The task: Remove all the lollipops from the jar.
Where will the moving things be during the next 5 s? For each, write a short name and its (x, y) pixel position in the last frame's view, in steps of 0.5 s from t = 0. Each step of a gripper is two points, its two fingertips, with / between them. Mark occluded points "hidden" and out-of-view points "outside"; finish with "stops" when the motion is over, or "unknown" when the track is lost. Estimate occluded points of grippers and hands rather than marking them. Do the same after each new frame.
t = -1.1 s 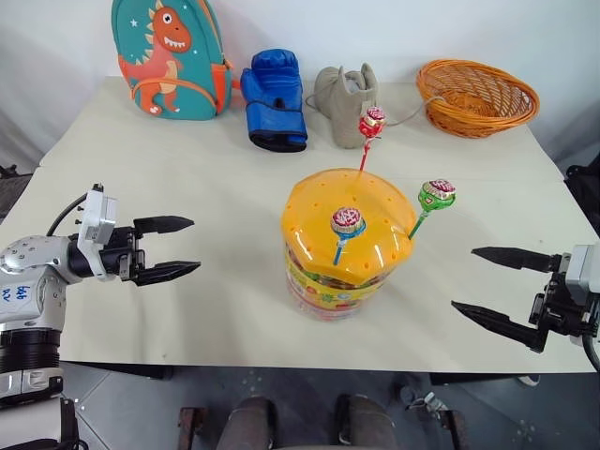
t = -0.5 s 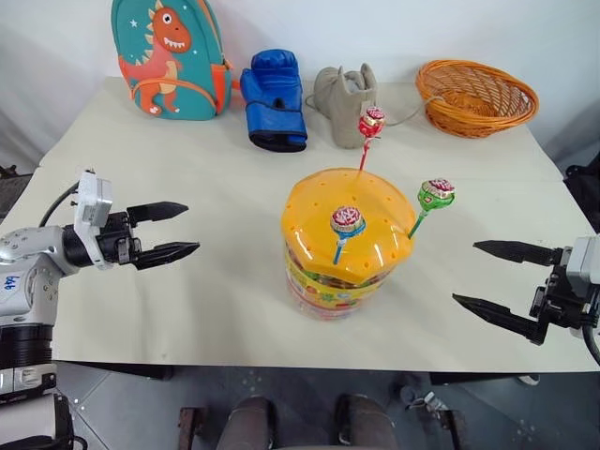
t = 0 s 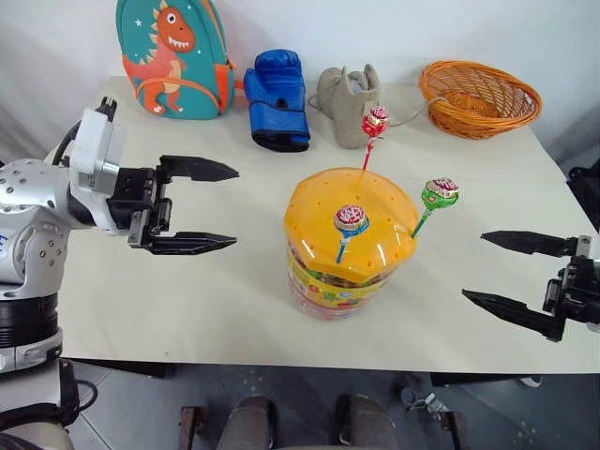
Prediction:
blue lollipop: (349, 228) (349, 227) (351, 227) (349, 218) (331, 176) (293, 137) (233, 214) (233, 221) (229, 216) stops
red lollipop: (373, 130) (373, 130) (375, 130) (377, 130) (380, 130) (386, 130) (383, 129) (384, 129) (388, 129) (389, 129) (391, 123)
green lollipop: (436, 201) (436, 200) (438, 200) (439, 200) (442, 201) (442, 202) (442, 201) (443, 201) (448, 202) (450, 203) (453, 201)
left gripper: (239, 174)/(237, 240) (295, 182)/(280, 252) (345, 195)/(319, 266) (371, 203)/(347, 255) (349, 175)/(339, 200) (309, 144)/(307, 151) (237, 217)/(237, 221) (230, 216)/(242, 231) (256, 143)/(270, 178) (339, 114)/(344, 154) (394, 113)/(400, 148)
right gripper: (480, 236)/(461, 291) (474, 233)/(454, 301) (459, 235)/(439, 312) (453, 237)/(431, 316) (460, 247)/(439, 323) (484, 259)/(461, 324) (489, 268)/(468, 330) (485, 262)/(464, 323) (503, 235)/(474, 295) (517, 208)/(480, 268) (518, 211)/(476, 268)

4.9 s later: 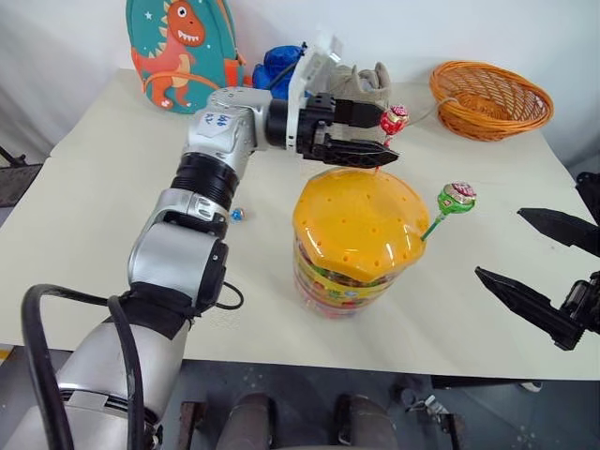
red lollipop: (391, 129) (390, 98) (382, 39) (246, 189) (246, 234) (239, 218) (242, 209) (242, 202) stops
green lollipop: (452, 204) (459, 190) (458, 184) (453, 182) (454, 182) (453, 182) (452, 181) (454, 174) (488, 126) (501, 174) (479, 260)
candy jar with yellow lid: (357, 242) (362, 237) (362, 235) (358, 234) (359, 234) (358, 234) (358, 234) (355, 233) (365, 233) stops
left gripper: (392, 115)/(399, 156) (401, 102)/(404, 119) (397, 47)/(399, 53) (253, 195)/(252, 198) (239, 231)/(246, 245) (237, 207)/(242, 237) (239, 182)/(237, 225) (233, 162)/(226, 215) (232, 165)/(224, 216) (243, 165)/(233, 218) (260, 166)/(247, 220)
right gripper: (517, 212)/(475, 269) (522, 209)/(479, 266) (525, 201)/(482, 259) (521, 208)/(481, 264) (515, 206)/(477, 263) (494, 195)/(459, 245) (467, 180)/(435, 222) (435, 169)/(420, 191) (460, 127)/(452, 138) (480, 174)/(474, 182) (470, 256)/(464, 262)

